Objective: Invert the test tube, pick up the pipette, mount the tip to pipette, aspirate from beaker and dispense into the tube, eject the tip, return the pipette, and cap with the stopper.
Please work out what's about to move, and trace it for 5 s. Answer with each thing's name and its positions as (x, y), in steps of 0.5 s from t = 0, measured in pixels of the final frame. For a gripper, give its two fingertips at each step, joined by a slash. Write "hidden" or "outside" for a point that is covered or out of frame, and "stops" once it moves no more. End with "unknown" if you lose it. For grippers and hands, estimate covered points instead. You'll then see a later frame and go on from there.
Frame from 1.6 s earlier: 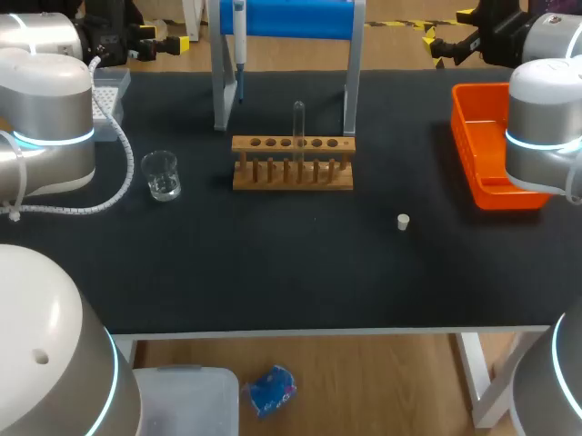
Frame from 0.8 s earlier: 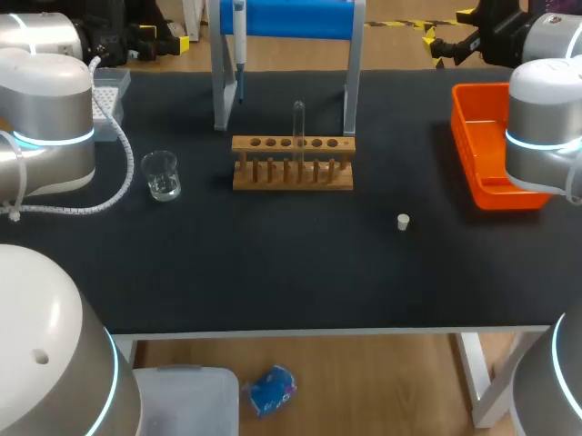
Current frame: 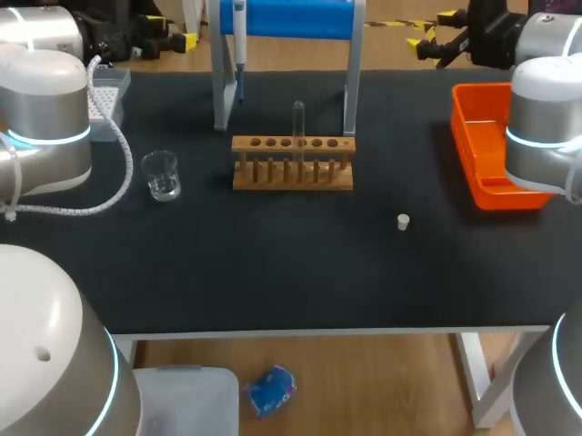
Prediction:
robot's left gripper: (167, 23)/(195, 37) (179, 43)/(197, 65) (199, 62)/(210, 90) (208, 83)/(217, 110) (220, 96)/(229, 125) (234, 108)/(245, 138) (243, 112)/(253, 141) stops
robot's right gripper: (405, 44)/(431, 21) (410, 71)/(424, 43) (400, 83)/(404, 54) (399, 108)/(393, 76) (381, 126)/(373, 95) (352, 133)/(344, 104) (332, 140)/(324, 110) (305, 137)/(297, 108) (288, 131)/(282, 110) (281, 128)/(277, 116) (279, 129)/(277, 117)

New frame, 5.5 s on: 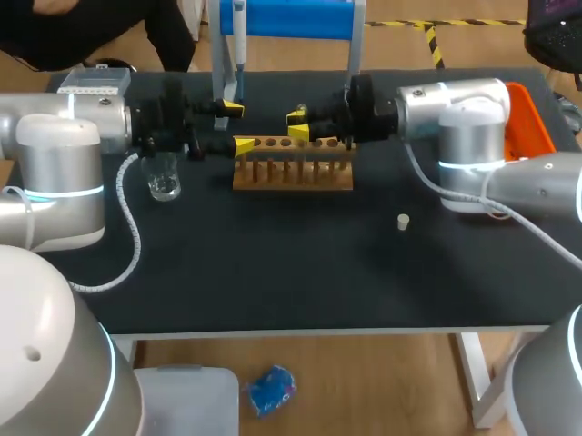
clear glass test tube: (300, 142) (301, 142) (302, 139) (303, 134) (302, 127) (303, 119) (309, 109) (313, 107) (316, 111) (321, 116) (326, 121)
robot's left gripper: (244, 111)/(253, 140) (244, 111)/(253, 140) (244, 111)/(253, 140) (244, 111)/(254, 140) (244, 111)/(254, 140) (244, 111)/(253, 140) (246, 108)/(255, 140) (249, 96)/(257, 140) (260, 98)/(265, 149) (259, 105)/(264, 154) (266, 114)/(268, 152)
robot's right gripper: (285, 131)/(283, 122) (285, 131)/(284, 124) (288, 126)/(286, 119) (287, 119)/(286, 113) (285, 112)/(283, 106) (284, 101)/(282, 94) (291, 84)/(289, 79) (298, 85)/(297, 82) (301, 79)/(300, 80) (302, 76)/(301, 81) (309, 88)/(308, 96)

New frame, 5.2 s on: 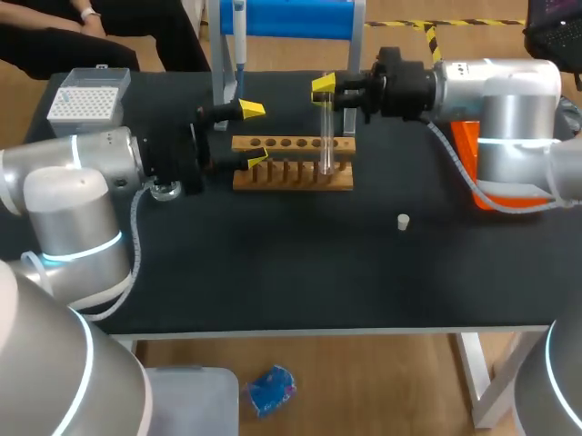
clear glass test tube: (327, 124) (321, 130) (314, 134) (310, 134) (310, 134) (306, 130) (296, 123) (286, 121) (286, 114) (290, 108) (296, 110)
robot's left gripper: (265, 114)/(267, 152) (288, 125)/(285, 162) (308, 136)/(304, 171) (315, 141)/(312, 161) (318, 145)/(316, 159) (317, 149)/(316, 157) (300, 131)/(300, 141) (294, 128)/(294, 137) (297, 104)/(297, 115) (297, 98)/(299, 110) (302, 89)/(304, 98)
robot's right gripper: (309, 87)/(308, 95) (304, 94)/(304, 103) (298, 98)/(297, 106) (293, 99)/(292, 108) (292, 100)/(291, 109) (293, 99)/(292, 110) (319, 82)/(317, 105) (332, 83)/(329, 97) (350, 102)/(351, 97) (349, 119)/(353, 93) (368, 142)/(362, 104)

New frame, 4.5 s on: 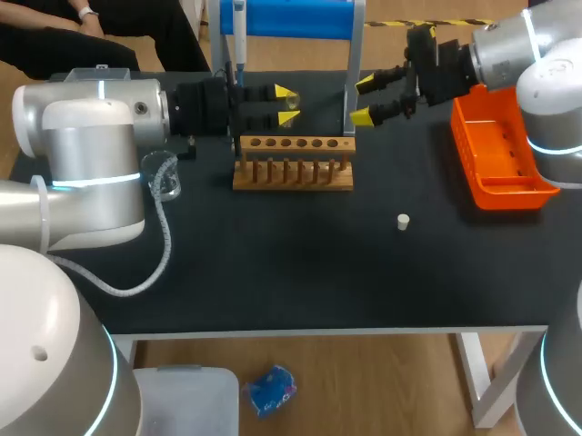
clear glass test tube: (290, 108) (296, 110) (299, 106) (303, 102) (301, 100) (302, 101) (304, 103) (304, 107) (303, 114) (302, 122) (300, 128)
robot's left gripper: (297, 98)/(299, 110) (302, 89)/(304, 98) (303, 80)/(305, 88) (310, 75)/(312, 82) (306, 75)/(308, 82) (307, 80)/(310, 87) (310, 83)/(312, 90) (308, 87)/(310, 94) (308, 94)/(310, 100) (308, 102)/(310, 108) (304, 107)/(306, 113)
robot's right gripper: (349, 119)/(353, 93) (368, 142)/(362, 104) (380, 144)/(374, 108) (389, 154)/(382, 122) stops

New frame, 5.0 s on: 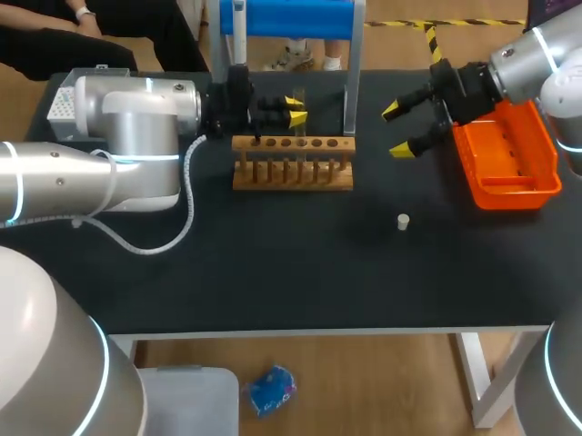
robot's left gripper: (304, 107)/(306, 113) (306, 112)/(308, 118) (292, 97)/(301, 122) (266, 91)/(279, 119) (263, 92)/(277, 121) (245, 84)/(261, 113) (199, 82)/(219, 108) (186, 83)/(209, 107) (143, 77)/(169, 99) (138, 78)/(165, 100) (71, 82)/(105, 94)
robot's right gripper: (388, 153)/(381, 122) (388, 153)/(381, 122) (388, 153)/(381, 122) (388, 153)/(381, 122) (388, 153)/(381, 122) (391, 151)/(381, 119) (387, 168)/(375, 132) (385, 181)/(369, 144) (386, 220)/(370, 181) (387, 225)/(371, 186) (387, 225)/(371, 186)

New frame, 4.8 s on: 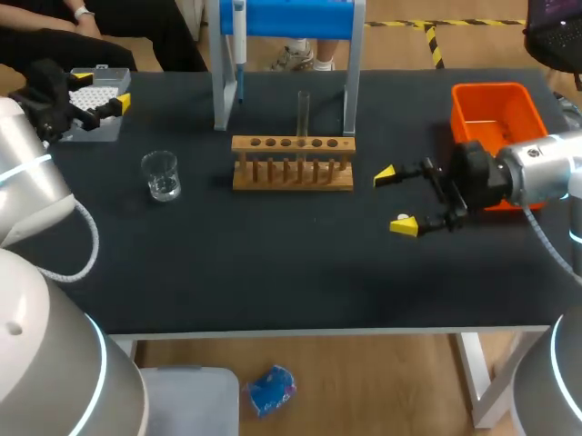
robot's left gripper: (96, 78)/(128, 96) (70, 81)/(105, 93) (48, 81)/(86, 92) (42, 83)/(81, 91) (49, 85)/(87, 93) (48, 88)/(86, 95) (57, 92)/(77, 96) (56, 92)/(73, 95) (57, 90)/(74, 93) stops

